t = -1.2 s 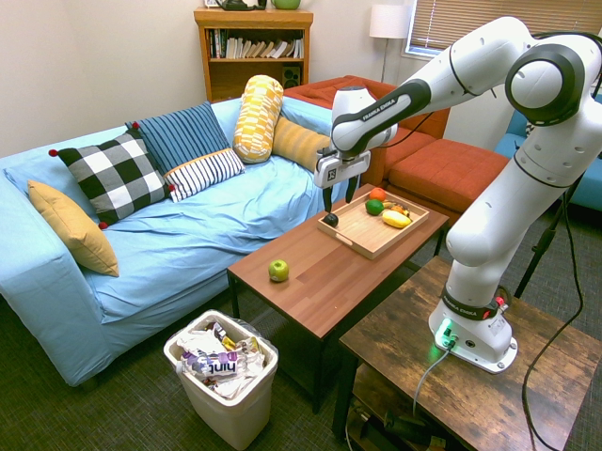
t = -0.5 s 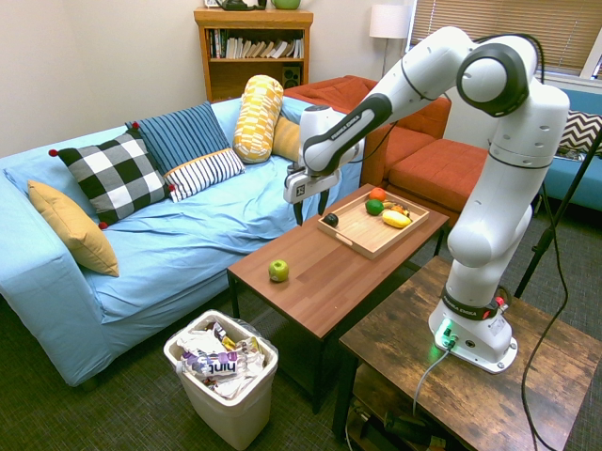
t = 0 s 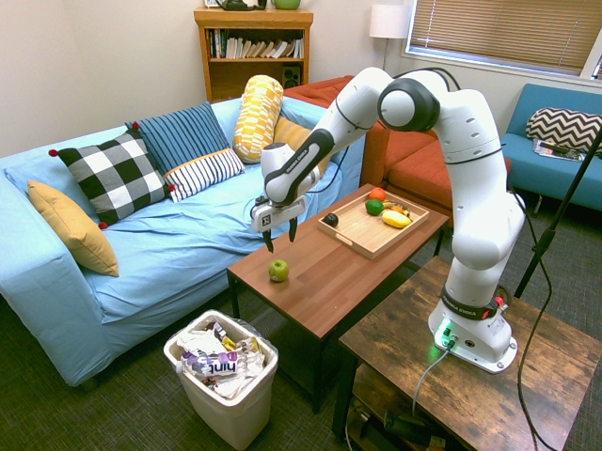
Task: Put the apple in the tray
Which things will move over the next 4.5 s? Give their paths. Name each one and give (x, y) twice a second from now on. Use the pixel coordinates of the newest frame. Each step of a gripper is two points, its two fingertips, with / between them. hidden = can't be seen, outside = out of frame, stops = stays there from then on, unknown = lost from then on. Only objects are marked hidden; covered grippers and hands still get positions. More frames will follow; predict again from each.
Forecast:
green apple: (278, 271) (278, 271) (278, 271) (278, 270) (288, 244) (316, 213) (358, 202) (366, 214) (366, 221) (366, 223)
robot gripper: (272, 253)/(292, 242) (271, 266)/(291, 255) (271, 275)/(291, 265) (270, 279)/(288, 269) (279, 253)/(296, 244) (308, 221)/(325, 214) (348, 208)/(367, 205) (357, 220)/(375, 217) (358, 226)/(376, 223) (357, 227)/(376, 225)

